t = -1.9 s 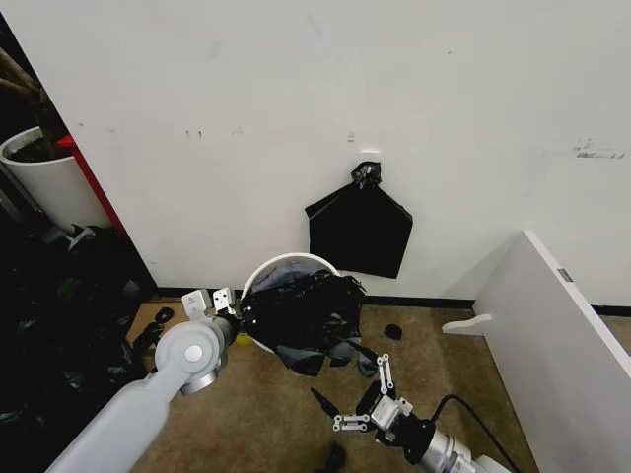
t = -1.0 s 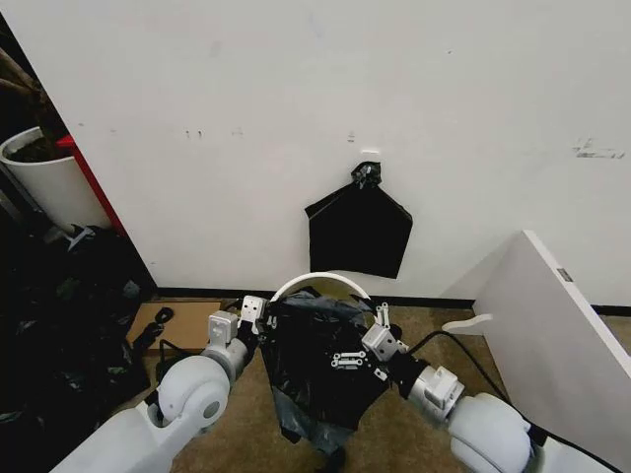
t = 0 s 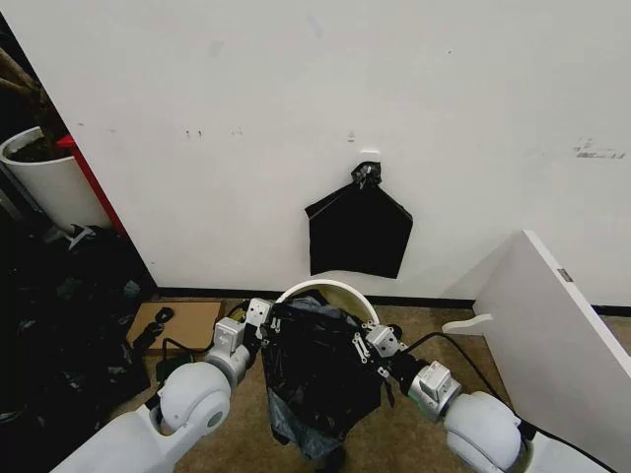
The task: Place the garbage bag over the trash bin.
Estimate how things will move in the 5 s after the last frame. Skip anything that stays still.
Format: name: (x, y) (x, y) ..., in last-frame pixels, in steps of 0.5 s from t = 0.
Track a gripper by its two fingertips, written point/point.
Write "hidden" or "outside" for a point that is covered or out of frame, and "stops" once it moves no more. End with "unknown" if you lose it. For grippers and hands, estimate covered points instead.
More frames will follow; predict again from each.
black garbage bag: (319, 372) (317, 374) (315, 376) (319, 363) (316, 358) (312, 354) (304, 347) (299, 340) (301, 335) (303, 332) (306, 330)
white round trash bin: (325, 333) (320, 342) (324, 348) (330, 353) (326, 342) (321, 339) (315, 338) (310, 336) (310, 333) stops
robot's left gripper: (282, 304)/(282, 304) (281, 308)/(282, 308) (292, 312)/(292, 313) (299, 310)/(299, 311) (293, 296)/(294, 297) (284, 292)/(284, 292) (273, 291)/(274, 291) (264, 299)/(265, 299) stops
robot's right gripper: (344, 315)/(342, 317) (341, 300)/(341, 300) (347, 296)/(346, 296) (363, 292)/(363, 292) (369, 305)/(369, 305) (379, 297)/(366, 306) (412, 283)/(382, 290) (392, 301)/(371, 292) (357, 320)/(340, 316) (361, 320)/(345, 318) (357, 319)/(356, 319)

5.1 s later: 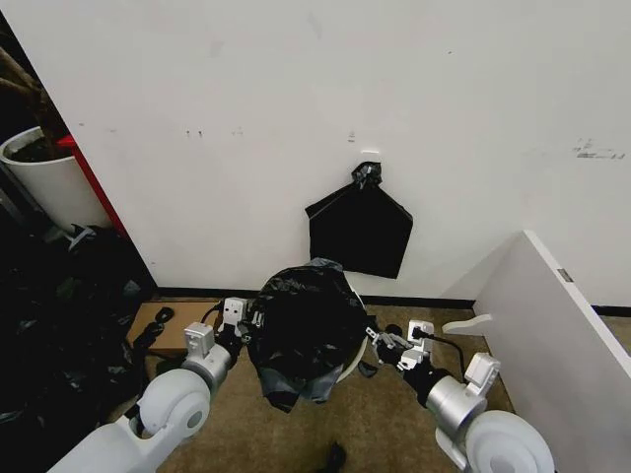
black garbage bag: (307, 329) (318, 318) (317, 329) (306, 316) (296, 303) (298, 287) (300, 291) (303, 294) stops
white round trash bin: (312, 329) (310, 327) (313, 323) (304, 312) (295, 301) (298, 287) (300, 289) stops
robot's left gripper: (266, 297)/(266, 297) (267, 298)/(267, 298) (271, 298)/(271, 298) (264, 301)/(265, 301) (253, 297)/(253, 297) (248, 266)/(248, 266) (250, 268)/(250, 268) (253, 272)/(253, 272) (254, 273)/(254, 273) (252, 273)/(253, 273) (258, 281)/(258, 281)
robot's right gripper: (359, 319)/(359, 319) (386, 313)/(385, 313) (366, 340)/(366, 340) (384, 326)/(369, 325) (405, 327)/(378, 317) (369, 355)/(336, 344) (349, 363)/(318, 348) (339, 363)/(315, 348) (330, 354)/(319, 347) (327, 352)/(327, 352) (333, 362)/(333, 362)

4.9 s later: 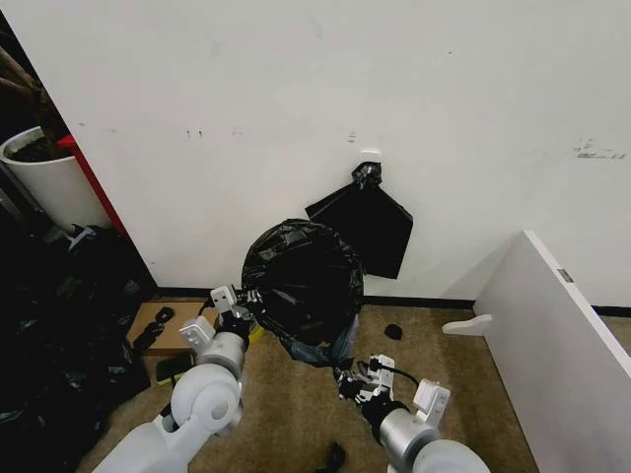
black garbage bag: (305, 292) (317, 300) (316, 311) (311, 313) (306, 312) (310, 319) (308, 338) (315, 349) (317, 353) (320, 354) (322, 353)
white round trash bin: (303, 288) (315, 301) (315, 312) (311, 315) (306, 314) (310, 320) (310, 335) (318, 340) (320, 343) stops
robot's left gripper: (255, 279)/(256, 278) (273, 302)/(273, 302) (275, 316)/(275, 316) (269, 312)/(269, 312) (263, 310)/(263, 310) (267, 302)/(268, 302) (263, 301)/(264, 301) (274, 305)/(275, 305) (278, 308)/(279, 308) stops
robot's right gripper: (333, 361)/(332, 361) (342, 359)/(342, 359) (351, 362)/(351, 362) (355, 374)/(338, 372) (371, 377)/(336, 377) (410, 343)/(379, 340) (417, 308)/(393, 305) (394, 308)/(372, 311) (385, 302)/(365, 305) (375, 304)/(360, 306) (366, 307)/(362, 308)

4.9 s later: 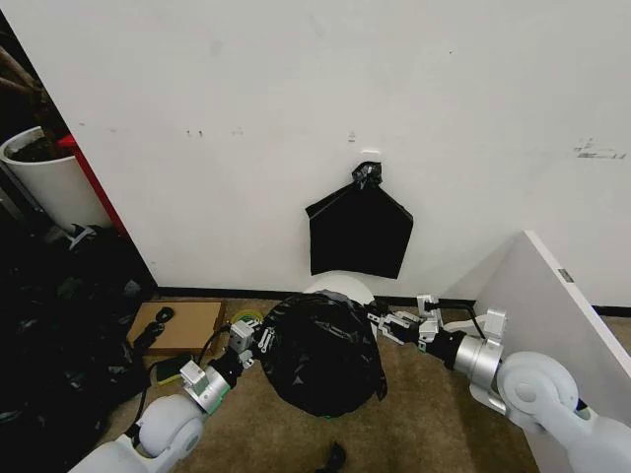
black garbage bag: (321, 353) (323, 352) (327, 351) (328, 352) (323, 337) (325, 331) (337, 337) (350, 344) (355, 348) (359, 354) (362, 357)
white round trash bin: (324, 343) (326, 342) (329, 342) (330, 343) (325, 333) (326, 330) (338, 337) (350, 344) (355, 348) (359, 354) (361, 357)
robot's left gripper: (283, 306)/(283, 306) (284, 305)/(284, 305) (287, 304)/(288, 305) (289, 304)/(289, 304) (283, 304)/(284, 305) (280, 306)/(280, 306) (296, 313)/(297, 313) (304, 319)/(305, 319) (308, 324)/(309, 324) (310, 328)/(310, 328) (312, 329)/(312, 329)
robot's right gripper: (367, 306)/(361, 307) (365, 305)/(364, 305) (375, 299)/(375, 299) (378, 299)/(378, 299) (397, 283)/(384, 282) (376, 294)/(359, 296) (354, 328)/(354, 328) (340, 330)/(340, 330) (347, 337)/(347, 337) (351, 339)/(351, 339) (353, 343)/(353, 343)

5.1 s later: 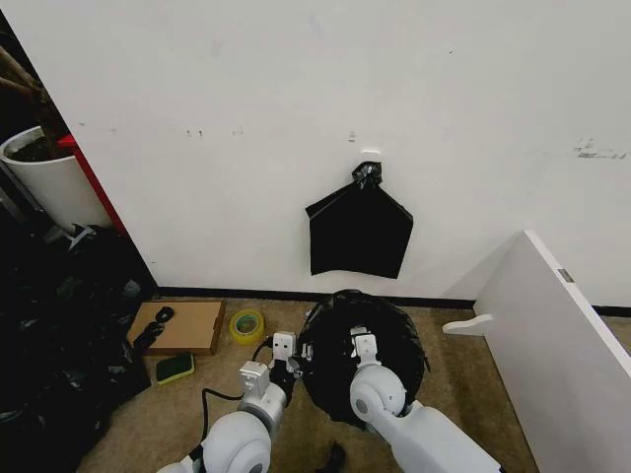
black garbage bag: (363, 357) (360, 353) (364, 362) (363, 361) (360, 360) (353, 355) (345, 351) (331, 345) (322, 356) stops
white round trash bin: (362, 357) (360, 353) (364, 362) (363, 361) (360, 360) (353, 355) (345, 351) (331, 346) (322, 360) stops
robot's left gripper: (312, 329)/(312, 329) (311, 329)/(311, 329) (313, 333)/(313, 333) (313, 329)/(313, 329) (311, 328)/(311, 328) (314, 334)/(314, 334) (308, 328)/(308, 328) (290, 328)/(291, 328) (278, 354)/(279, 354) (267, 350)/(281, 344) (256, 345)/(287, 334)
robot's right gripper: (354, 343)/(354, 343) (346, 339)/(346, 339) (349, 339)/(349, 339) (350, 348)/(350, 348) (348, 346)/(348, 346) (345, 349)/(345, 349) (342, 344)/(342, 344) (353, 321)/(353, 321) (392, 302)/(391, 302) stops

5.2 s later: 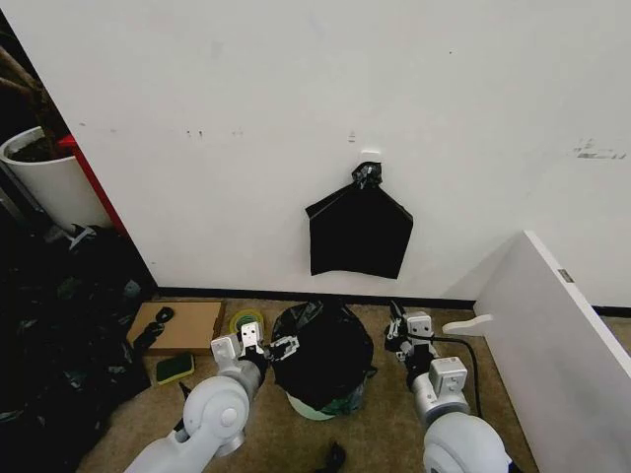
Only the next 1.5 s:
robot's left gripper: (261, 342)/(294, 332) (256, 320)/(295, 324) (204, 316)/(250, 317) (198, 316)/(245, 316)
robot's right gripper: (392, 303)/(392, 303) (389, 289)/(389, 289) (409, 298)/(408, 298) (428, 305)/(402, 305)

